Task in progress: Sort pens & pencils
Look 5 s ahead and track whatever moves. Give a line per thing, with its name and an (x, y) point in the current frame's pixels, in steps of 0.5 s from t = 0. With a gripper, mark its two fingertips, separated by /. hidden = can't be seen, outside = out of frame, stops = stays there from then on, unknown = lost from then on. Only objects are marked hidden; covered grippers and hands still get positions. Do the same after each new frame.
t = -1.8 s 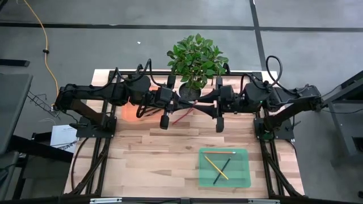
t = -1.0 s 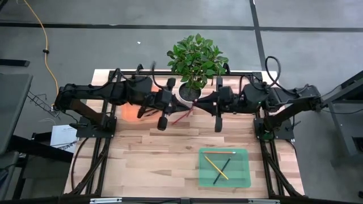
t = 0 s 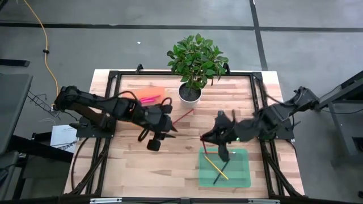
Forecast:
red pencil: (204, 146) hidden hidden hidden hidden hidden (216, 160) stops
robot's left gripper: (177, 131)/(176, 136) (174, 139)/(173, 143) (172, 139)/(171, 144) (171, 139)/(170, 144) (170, 138)/(169, 143) (175, 126)/(174, 130) (177, 116)/(177, 120) stops
robot's right gripper: (200, 139)/(200, 138) (205, 157)/(205, 157) (213, 162)/(213, 162) (216, 163)/(216, 162) (215, 163)/(216, 160) (199, 139)/(201, 136) (210, 120)/(211, 116) (211, 113)/(213, 110) (216, 108)/(217, 105) stops

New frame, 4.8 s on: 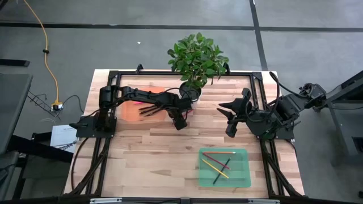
red pencil: (183, 117) hidden hidden hidden hidden hidden hidden (187, 119) (191, 122) (200, 120) (213, 114)
robot's left gripper: (177, 116)/(179, 118) (176, 119)/(177, 122) (176, 119)/(177, 122) (176, 119)/(177, 122) (174, 121)/(176, 124) (173, 122)/(174, 125) (173, 122)/(174, 125) (175, 124)/(175, 125) (179, 128)/(179, 129) (186, 124)/(186, 124) (196, 116)/(196, 116)
robot's right gripper: (217, 109)/(218, 105) (217, 109)/(218, 106) (217, 109)/(218, 106) (217, 110)/(218, 106) (217, 110)/(218, 107) (216, 110)/(218, 107) (216, 110)/(218, 107) (217, 110)/(218, 107) (217, 109)/(218, 106) (217, 109)/(219, 106) (229, 102)/(231, 99)

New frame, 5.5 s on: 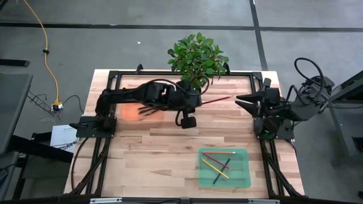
red pencil: (217, 100) (220, 98) (222, 96) (225, 95) (225, 96) (226, 97) (227, 97) (227, 96) (225, 96) (223, 96) (223, 102)
robot's left gripper: (198, 104)/(198, 105) (200, 96)/(200, 96) (209, 98)/(209, 99) (211, 102)/(211, 103) (211, 102)/(211, 103) (212, 104)/(212, 105) (212, 104)/(212, 104) (213, 103)/(213, 103) (207, 103)/(207, 104) (206, 103)/(206, 109) (194, 101)/(194, 106)
robot's right gripper: (235, 101)/(236, 98) (236, 102)/(236, 99) (234, 104)/(234, 100) (227, 103)/(228, 98) (226, 102)/(226, 93) (223, 100)/(223, 91) (223, 98)/(223, 92) (223, 95)/(223, 95) (221, 97)/(221, 97) (225, 94)/(225, 94) (222, 99)/(222, 99)

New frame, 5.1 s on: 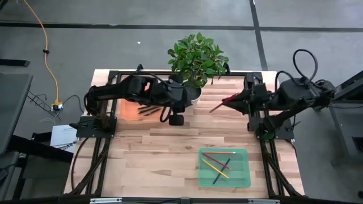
red pencil: (223, 103) (218, 127) (214, 146) (213, 162) hidden hidden hidden hidden (230, 174) stops
robot's left gripper: (192, 99)/(192, 104) (174, 101)/(173, 107) (166, 120)/(165, 125) (158, 134)/(156, 140) (155, 140)/(153, 146) (154, 141)/(152, 147) (154, 141)/(152, 147) (137, 120)/(135, 126) (103, 81)/(102, 89) (52, 44)/(51, 52) (70, 71)/(68, 78)
robot's right gripper: (222, 102)/(222, 102) (217, 127)/(217, 126) (210, 145)/(210, 145) (213, 164)/(213, 163) (220, 172)/(220, 172) (226, 168)/(226, 168) (225, 169)/(226, 167) (209, 168)/(211, 164) (207, 133)/(207, 128) (221, 118)/(220, 112) (220, 113)/(219, 108)

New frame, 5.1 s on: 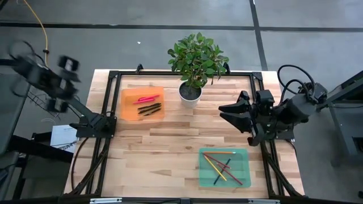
robot's left gripper: (81, 81)/(79, 88) (115, 108)/(114, 114) (118, 123)/(116, 128) (123, 127)/(122, 132) (127, 121)/(127, 126) (129, 136)/(128, 141) (131, 144)/(128, 148) stops
robot's right gripper: (220, 113)/(219, 108) (219, 114)/(218, 109) (214, 112)/(214, 108) (217, 109)/(217, 105) (220, 103)/(220, 99) (220, 102)/(221, 99) (220, 103)/(220, 100) (220, 103)/(220, 99) (230, 100)/(229, 95) (265, 101)/(261, 95) (277, 113)/(271, 106)

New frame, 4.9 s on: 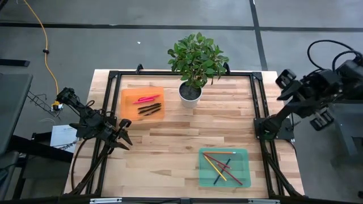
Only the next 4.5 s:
robot's right gripper: (282, 110)/(276, 103) (270, 95)/(267, 88) (263, 71)/(265, 67) (278, 67)/(278, 63) (290, 87)/(286, 80) (273, 108)/(269, 103) (260, 109)/(257, 104) (249, 119)/(247, 114) (252, 135)/(247, 131) (249, 139)/(244, 135)

